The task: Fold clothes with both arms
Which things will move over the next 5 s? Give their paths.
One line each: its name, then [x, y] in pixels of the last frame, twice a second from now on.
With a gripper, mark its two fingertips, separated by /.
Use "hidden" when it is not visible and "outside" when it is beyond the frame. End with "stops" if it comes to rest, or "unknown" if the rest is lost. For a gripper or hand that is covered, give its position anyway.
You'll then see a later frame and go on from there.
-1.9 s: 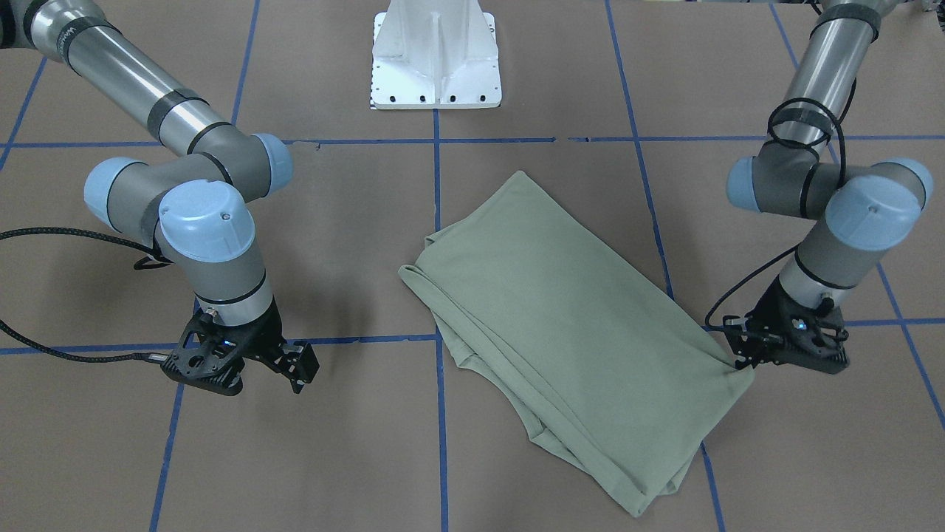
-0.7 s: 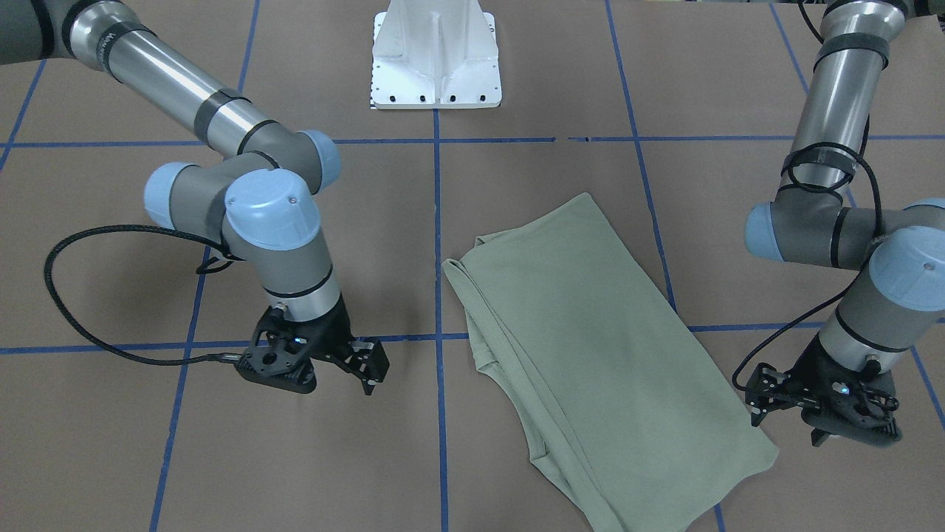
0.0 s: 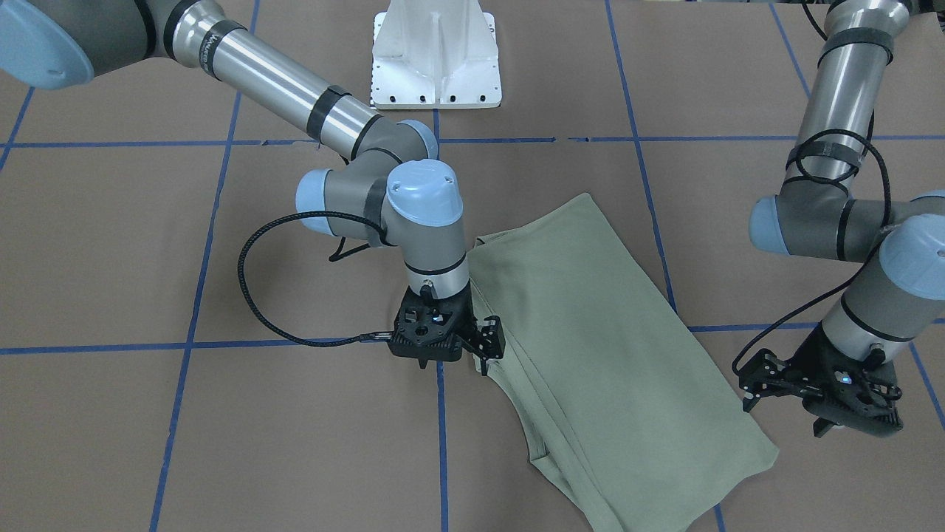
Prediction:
green folded shirt: [604, 371] [604, 371] [604, 371] [604, 371] [605, 370] [606, 370] [588, 362] [520, 338] [459, 316] [453, 310] [451, 312]
robot's right gripper: [491, 368]/[436, 363] [501, 365]/[450, 363] [501, 366]/[458, 365] [497, 365]/[465, 364] [487, 365]/[478, 365] [493, 359]/[492, 359] [446, 324]/[445, 324] [371, 278]/[370, 278] [353, 235]/[352, 235] [357, 229]/[357, 229] [327, 264]/[327, 264]

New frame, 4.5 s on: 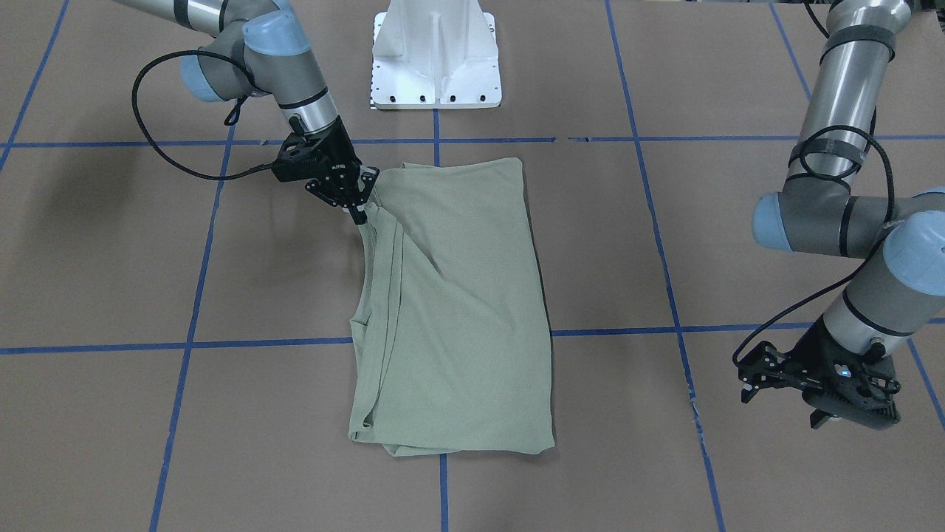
robot's right gripper: [358, 228]/[357, 228] [328, 263]/[327, 264] [351, 279]/[320, 280] [401, 277]/[347, 275] [404, 260]/[352, 261] [378, 261]/[326, 266] [308, 263]/[253, 270] [297, 247]/[241, 254] [386, 289]/[330, 297] [401, 306]/[348, 315] [389, 306]/[361, 311]

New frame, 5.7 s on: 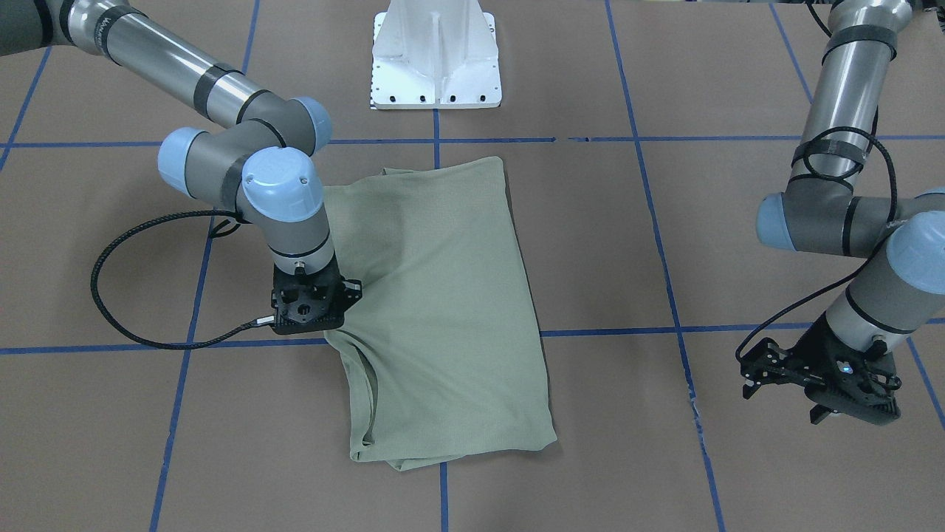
green folded shirt: [439, 315] [430, 317] [422, 318] stops
robot's left gripper: [807, 418]/[745, 394] [807, 418]/[745, 395] [779, 404]/[720, 381] [674, 310]/[628, 292] [570, 215]/[531, 201] [514, 178]/[478, 168] [501, 175]/[470, 167] [500, 179]/[469, 172] [485, 176]/[472, 172] [476, 171]/[474, 170] [475, 169]/[473, 169]
robot's right gripper: [329, 323]/[328, 324] [312, 323]/[295, 325] [329, 330]/[274, 332] [311, 281]/[258, 279] [325, 224]/[279, 220] [316, 211]/[275, 210] [316, 210]/[275, 209] [316, 210]/[275, 209] [320, 210]/[279, 209] [341, 207]/[306, 194] [369, 196]/[338, 175]

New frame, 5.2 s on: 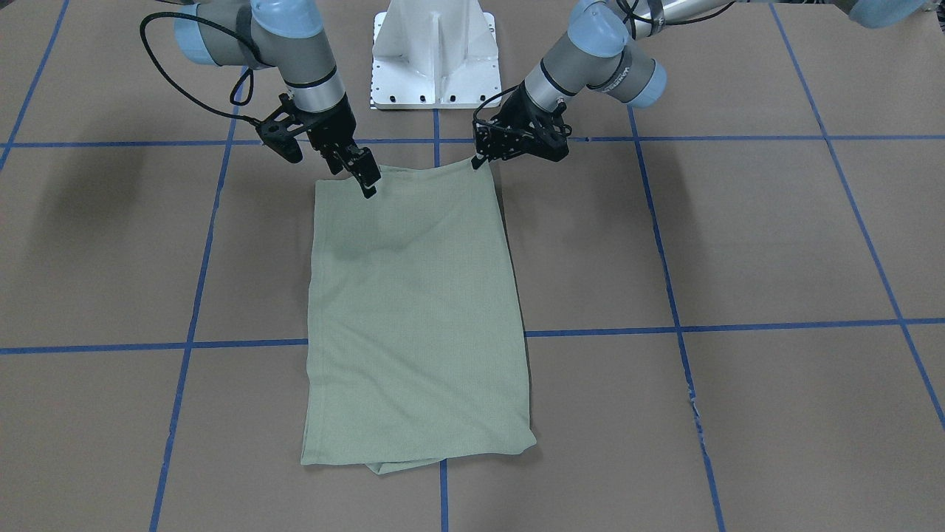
green folded shirt: [418, 319] [418, 319] [418, 319] [418, 318] [419, 314] [421, 250] [418, 221] [421, 266] [421, 271] stops
robot's left gripper: [475, 169]/[473, 168] [475, 169]/[473, 168] [474, 168]/[472, 167] [474, 167]/[472, 167] [471, 158]/[469, 158] [474, 90]/[472, 89] [474, 96]/[472, 95] [484, 191]/[482, 191] [500, 252]/[497, 252] [504, 283]/[502, 283] [516, 291]/[500, 290]
robot's right gripper: [370, 197]/[340, 175] [370, 201]/[342, 178] [374, 201]/[350, 181] [372, 196]/[368, 193] [372, 189]/[370, 188] [361, 117]/[359, 115] [365, 105]/[363, 104] [372, 197]/[370, 195] [368, 247]/[365, 245] [372, 273]/[370, 272] [362, 294]/[347, 285]

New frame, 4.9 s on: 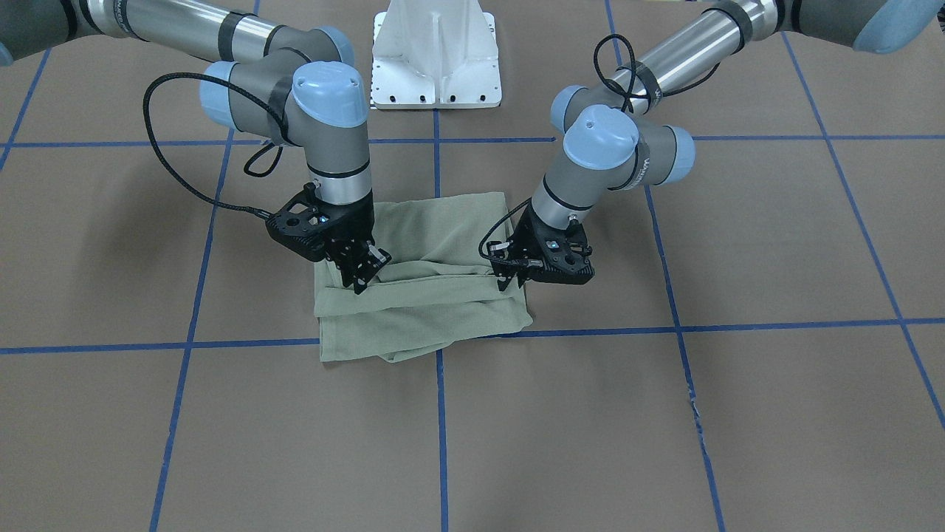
robot's left gripper: [509, 289]/[502, 289] [550, 294]/[506, 288] [595, 307]/[544, 295] [599, 308]/[548, 296] [598, 307]/[548, 295] [592, 303]/[541, 291] [535, 271]/[486, 265] [527, 273]/[478, 269] [538, 314]/[488, 316] [574, 360]/[522, 368] [630, 378]/[571, 377]
robot's right gripper: [359, 290]/[352, 286] [390, 287]/[352, 269] [421, 255]/[372, 244] [413, 271]/[363, 264] [378, 335]/[325, 324] [333, 384]/[271, 374] [329, 385]/[265, 379] [330, 383]/[266, 378] [329, 383]/[265, 377] [326, 382]/[262, 376] [285, 378]/[219, 377]

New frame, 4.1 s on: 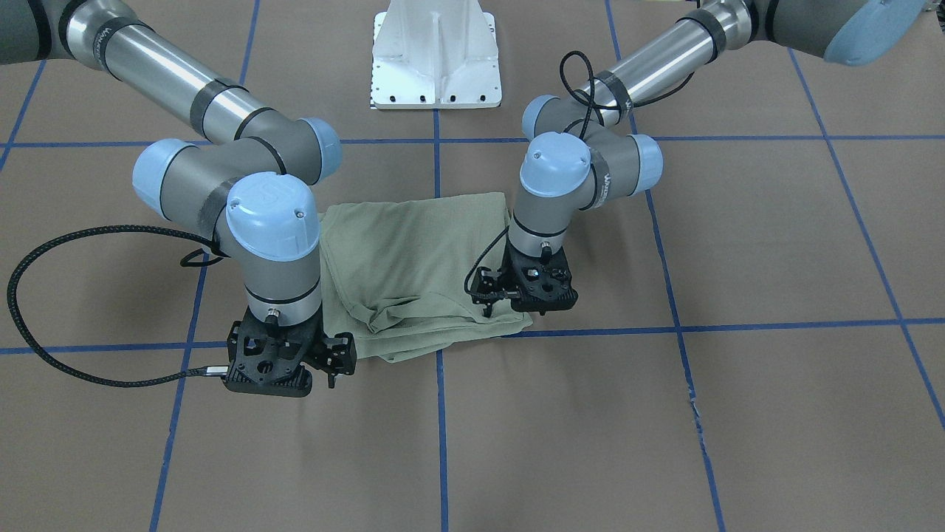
robot's left gripper: [544, 323]/[494, 327] [579, 364]/[526, 372] [652, 376]/[592, 372] [839, 353]/[768, 334] outside outside outside stops
robot's right gripper: [329, 383]/[264, 377] [326, 382]/[262, 376] [260, 377]/[192, 376] [56, 340]/outside outside outside stops

